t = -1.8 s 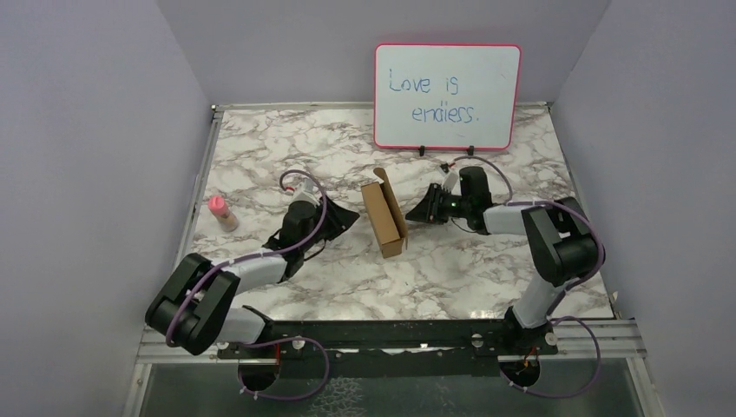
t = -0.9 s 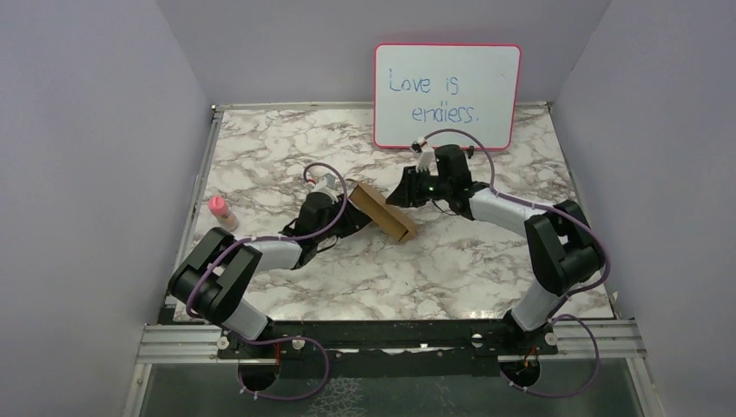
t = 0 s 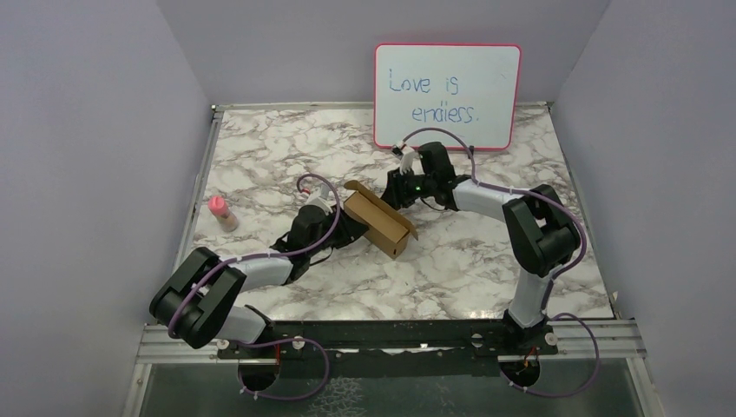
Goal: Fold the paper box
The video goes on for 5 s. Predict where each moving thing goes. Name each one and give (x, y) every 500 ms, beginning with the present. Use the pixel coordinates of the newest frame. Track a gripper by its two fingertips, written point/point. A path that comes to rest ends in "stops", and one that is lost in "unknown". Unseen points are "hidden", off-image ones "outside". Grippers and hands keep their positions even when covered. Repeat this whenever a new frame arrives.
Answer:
robot's left gripper: (363, 228)/(367, 227) (362, 227)/(367, 226) (362, 229)/(366, 228) (370, 228)/(374, 227) (361, 225)/(371, 223) (318, 194)/(349, 195) (301, 183)/(331, 188) (299, 176)/(331, 187) (323, 171)/(345, 185) (332, 187)/(342, 195) (340, 194)/(345, 198)
robot's right gripper: (377, 206)/(382, 203) (376, 208)/(381, 204) (367, 196)/(372, 191) (359, 201)/(363, 196) (366, 187)/(376, 178) (397, 180)/(416, 170) (419, 189)/(449, 179) (422, 202)/(452, 192) (420, 213)/(441, 203) (418, 214)/(431, 207) (418, 213)/(423, 210)

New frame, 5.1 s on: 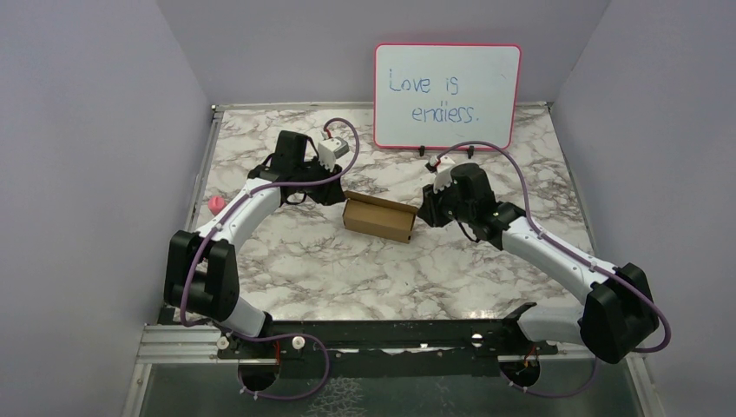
robot's left gripper: (342, 195)/(345, 198) (344, 197)/(345, 198) (347, 201)/(349, 202) (350, 203)/(351, 203) (350, 204)/(352, 204) (350, 206)/(352, 207) (345, 219)/(350, 220) (333, 228)/(347, 228) (342, 241)/(355, 241) (341, 237)/(352, 237) (347, 232)/(355, 232)
robot's right gripper: (418, 213)/(423, 211) (418, 212)/(421, 211) (416, 210)/(418, 209) (417, 207)/(419, 207) (416, 208)/(418, 208) (416, 210)/(418, 209) (416, 216)/(422, 215) (399, 202)/(423, 193) (367, 192)/(385, 178) (359, 200)/(372, 189) (360, 208)/(369, 198)

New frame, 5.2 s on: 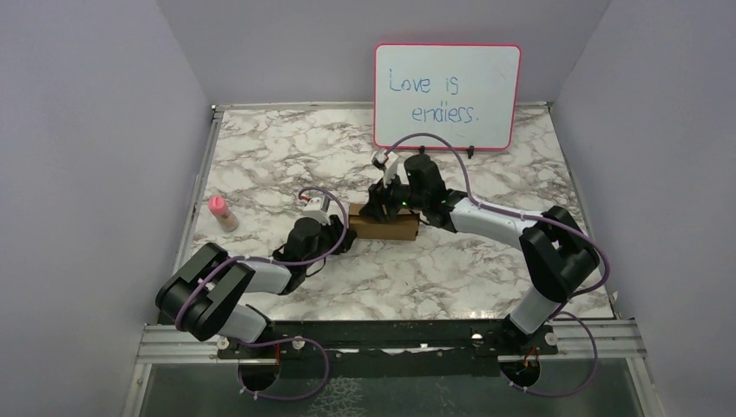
robot's left gripper: (348, 232)/(355, 232) (347, 231)/(354, 231) (346, 231)/(353, 231) (346, 231)/(353, 230) (346, 230)/(353, 230) (344, 227)/(350, 227) (337, 214)/(351, 214) (330, 202)/(351, 200) (346, 206)/(361, 204) stops
robot's right gripper: (361, 212)/(370, 202) (360, 215)/(369, 203) (355, 210)/(367, 198) (347, 208)/(360, 194) (351, 214)/(363, 198) (350, 209)/(364, 194) (395, 189)/(414, 180) (413, 215)/(427, 218) (415, 220)/(422, 225) (417, 224)/(419, 226) (416, 216)/(420, 220)

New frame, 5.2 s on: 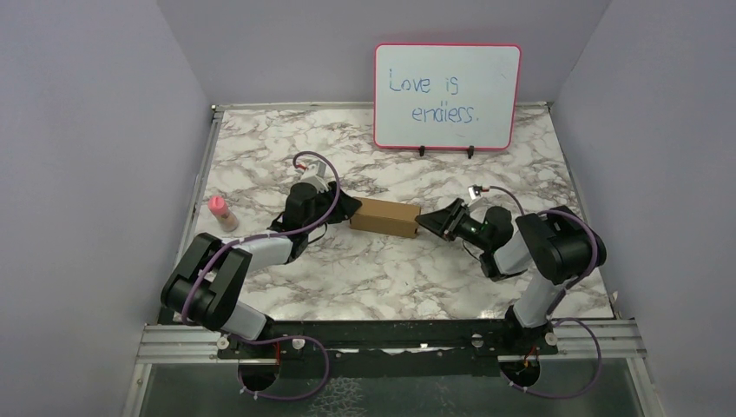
brown cardboard box: (385, 218) (385, 218) (385, 218) (385, 218) (385, 218) (385, 218) (385, 219) (379, 211) (374, 205) (375, 209) (377, 216)
robot's left gripper: (353, 204)/(360, 202) (351, 203)/(359, 202) (340, 196)/(359, 194) (336, 176)/(364, 183) (357, 181)/(377, 206) (383, 190)/(387, 221) (388, 208)/(389, 230) (377, 203)/(380, 220) (375, 191)/(378, 206) (379, 199)/(382, 226) (381, 211)/(386, 242)
robot's right gripper: (417, 217)/(419, 221) (416, 212)/(422, 216) (417, 194)/(434, 191) (428, 207)/(447, 199) (430, 203)/(452, 195) (436, 198)/(459, 190) (439, 197)/(462, 191) (441, 197)/(464, 190) (459, 193)/(485, 189) stops

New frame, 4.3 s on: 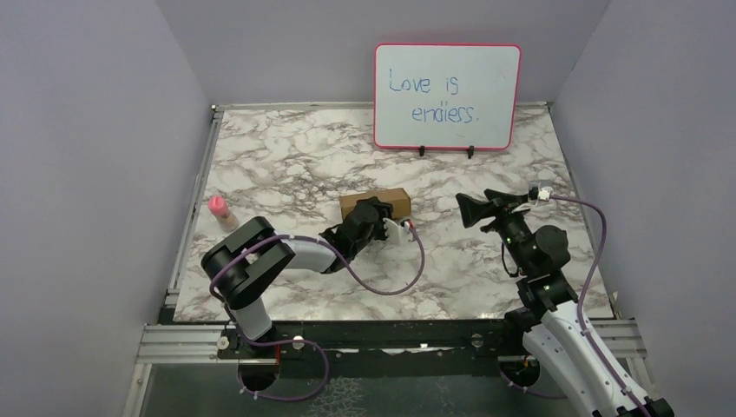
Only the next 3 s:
robot's left gripper: (377, 199)/(379, 215) (377, 203)/(382, 232) (384, 220)/(389, 252) (359, 174)/(382, 197) (276, 145)/(312, 145) (229, 177)/(266, 167) (214, 188)/(252, 176)
robot's right gripper: (460, 193)/(486, 189) (460, 192)/(485, 189) (459, 193)/(484, 190) (463, 192)/(490, 191) (477, 183)/(507, 185) (496, 179)/(533, 181) (502, 192)/(541, 194)

